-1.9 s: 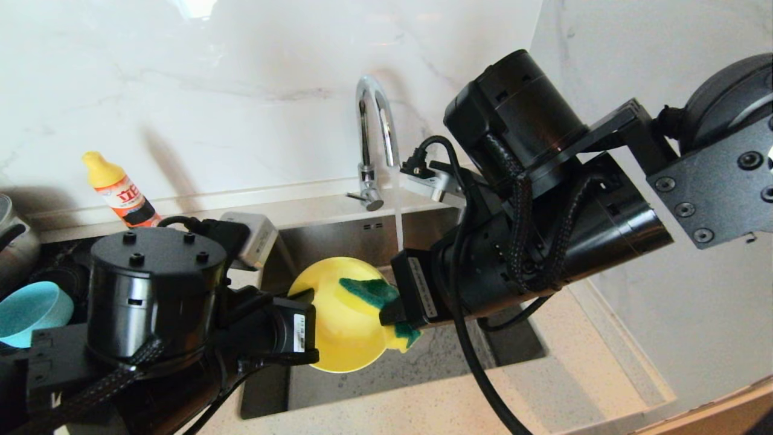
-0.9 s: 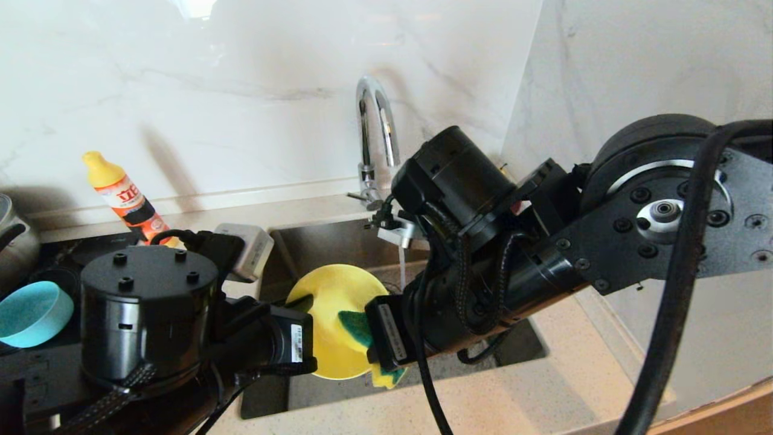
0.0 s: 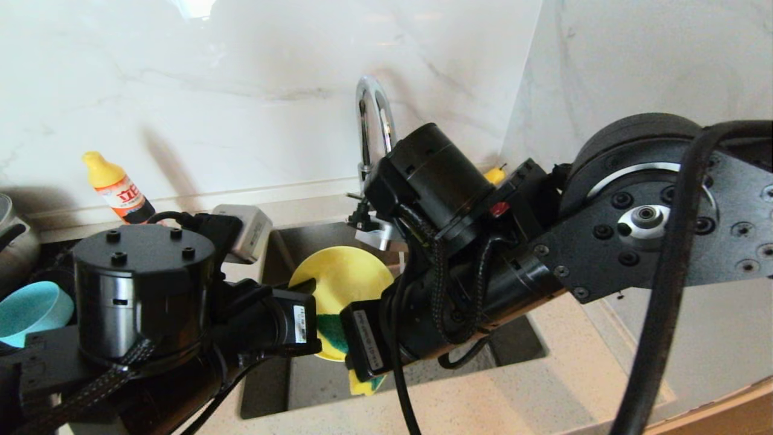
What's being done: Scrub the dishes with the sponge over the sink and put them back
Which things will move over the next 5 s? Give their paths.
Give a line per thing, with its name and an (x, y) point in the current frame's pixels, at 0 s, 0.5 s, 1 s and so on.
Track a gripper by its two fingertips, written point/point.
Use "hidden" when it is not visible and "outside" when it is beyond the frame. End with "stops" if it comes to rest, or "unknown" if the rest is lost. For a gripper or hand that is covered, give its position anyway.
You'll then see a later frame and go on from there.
yellow bowl: (342, 303) (334, 303) (332, 309) (331, 324) (333, 329) (336, 330) (339, 332) (362, 311) (370, 283) (380, 274) (388, 271)
green and yellow sponge: (351, 353) (357, 352) (368, 322) (362, 310) (379, 296) (410, 276) (442, 255) (477, 256) (482, 267) (485, 277) (483, 287)
robot's left gripper: (307, 284)/(308, 284) (300, 285)/(301, 285) (298, 287)/(299, 287) (295, 306)/(296, 306) (296, 298)/(297, 299) (296, 288)/(297, 288) (302, 315)/(303, 315) (332, 315)/(333, 315) (340, 294)/(341, 293) (353, 287)/(354, 286) (364, 285)/(365, 284)
robot's right gripper: (341, 377)/(343, 376) (345, 377)/(347, 376) (369, 349)/(371, 349) (363, 325)/(365, 325) (342, 352)/(344, 351) (369, 360)/(370, 359) (429, 286)/(431, 286) (477, 272)/(479, 272) (476, 287)/(478, 287) (480, 298)/(481, 298) (481, 312)/(482, 312)

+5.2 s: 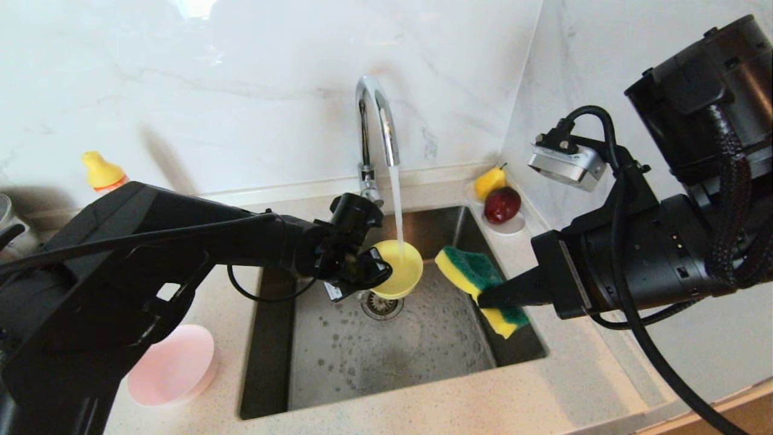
yellow bowl: (391, 271) (391, 273) (389, 271) (356, 268) (304, 239) (279, 191) (263, 147) (248, 111) (235, 96) (233, 126) (196, 218)
green and yellow sponge: (482, 291) (481, 293) (480, 294) (478, 291) (478, 282) (484, 284) (490, 288) (491, 294) (489, 301) stops
robot's left gripper: (366, 281)/(367, 281) (366, 283)/(367, 283) (364, 281)/(364, 280) (326, 279)/(327, 279) (272, 246)/(272, 246) (245, 189)/(246, 189) (230, 147)/(231, 147) (214, 108)/(215, 108) (198, 87)/(199, 87) (204, 122)/(206, 122) (175, 226)/(177, 226)
robot's right gripper: (478, 311)/(479, 311) (476, 314)/(478, 314) (474, 315)/(475, 315) (473, 311)/(474, 311) (474, 301)/(475, 301) (478, 303)/(480, 303) (485, 308)/(487, 308) (487, 315)/(489, 315) (485, 320)/(486, 320) (483, 323)/(484, 323) (486, 326)/(488, 326)

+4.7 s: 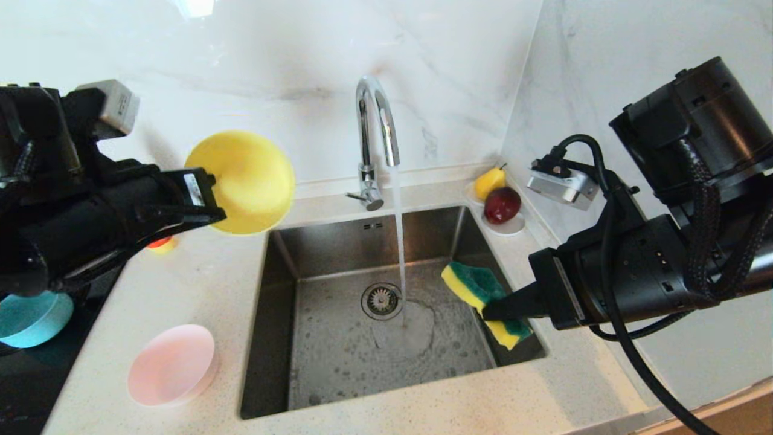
yellow bowl: (239, 182) (161, 246) (106, 259) (113, 276) (120, 293) (124, 304) (122, 295) stops
robot's left gripper: (207, 179)/(208, 179) (125, 261)/(127, 261) (69, 283)/(70, 282) (76, 318)/(77, 317) (94, 341)/(95, 340) (100, 331)/(101, 330) (99, 319)/(100, 318) (83, 326)/(111, 299) (46, 292)/(75, 266) (63, 316)/(64, 315) (71, 390)/(100, 377)

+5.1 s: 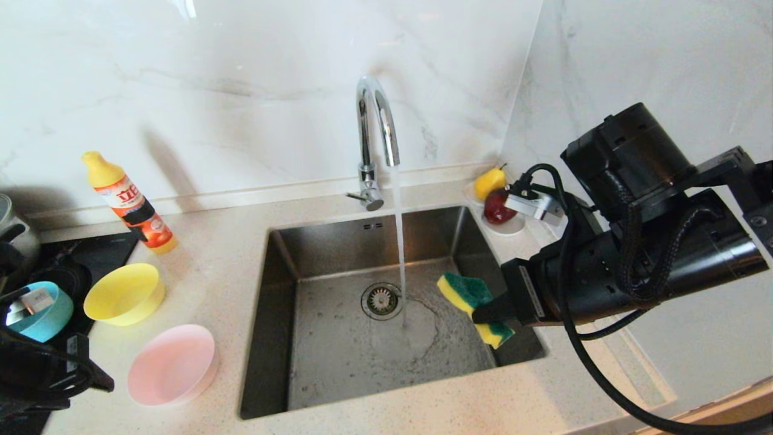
pink bowl: (173, 365) (173, 365) (168, 371) (164, 377) (136, 401) (130, 397) (134, 382) (136, 369) stops
robot's left gripper: (65, 405)/(108, 385) (67, 426)/(134, 394) outside/(147, 406) outside/(153, 413) outside/(142, 418) (106, 428)/(128, 417) (108, 393)/(109, 392) (88, 392)/(98, 387) (80, 409)/(130, 378) (89, 417)/(147, 373) (86, 425)/(148, 375)

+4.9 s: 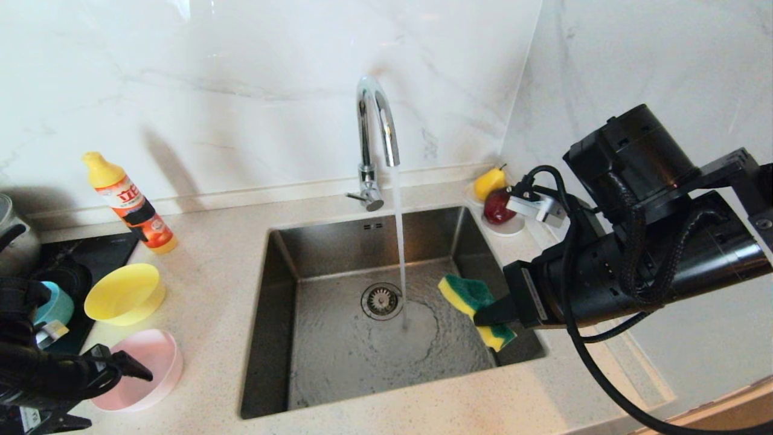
pink bowl: (137, 370) (136, 370) (133, 355) (191, 306) (277, 274) (346, 263) (380, 266) (392, 271) (391, 275) (388, 283) (371, 259)
green and yellow sponge: (478, 312) (478, 312) (477, 311) (478, 307) (479, 305) (484, 303) (493, 301) (498, 300) stops
robot's left gripper: (86, 426)/(148, 376) (106, 410)/(134, 388) (108, 386)/(109, 385) (147, 328)/(148, 327) (258, 287)/(258, 287) (324, 285)/(325, 284) (357, 279)/(358, 279) (366, 284)/(367, 284) (367, 287)/(367, 287) (363, 295)/(363, 295) (349, 294)/(350, 293)
robot's right gripper: (474, 329)/(475, 329) (474, 329)/(475, 329) (473, 327)/(474, 327) (473, 325)/(474, 325) (475, 324)/(477, 324) (479, 323)/(480, 323) (489, 319)/(491, 319) (495, 317)/(496, 317) (496, 316)/(497, 316) (495, 316)/(496, 316) (497, 324)/(499, 324)

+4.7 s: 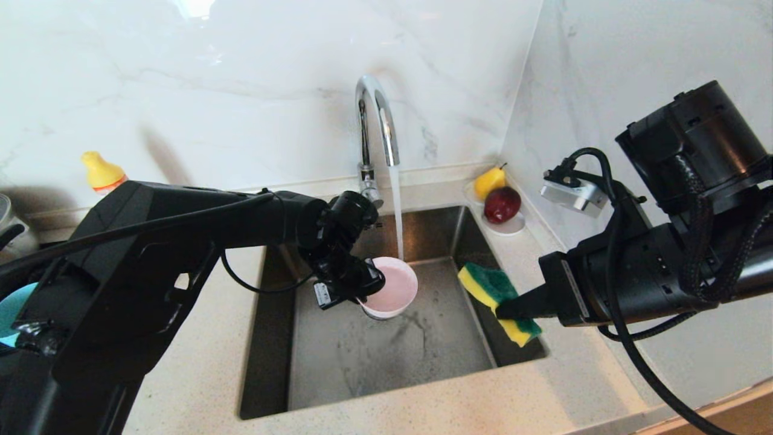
pink bowl: (386, 288) (357, 234) (328, 181) (300, 126) (284, 65) (264, 21) (279, 121) (290, 288) (315, 344) (334, 330) (347, 334)
green and yellow sponge: (499, 304) (502, 303) (505, 302) (507, 301) (510, 308) (507, 304) (504, 308) (488, 317) (429, 372) (386, 402) (371, 395)
robot's left gripper: (359, 300)/(360, 300) (329, 265)/(330, 265) (281, 202)/(282, 202) (265, 137)/(266, 137) (249, 78)/(249, 78) (222, 26)/(223, 25) (245, 128)/(246, 128) (263, 293)/(264, 293) (286, 336)/(287, 336) (303, 324)/(304, 324) (315, 327)/(315, 327)
robot's right gripper: (496, 321)/(498, 321) (498, 320)/(499, 320) (505, 315)/(506, 315) (505, 317)/(506, 318) (507, 323)/(508, 323) (504, 320)/(505, 320) (501, 324)/(502, 324) (483, 338)/(484, 338) (424, 401)/(426, 400) (381, 431)/(383, 430) (367, 423)/(369, 422)

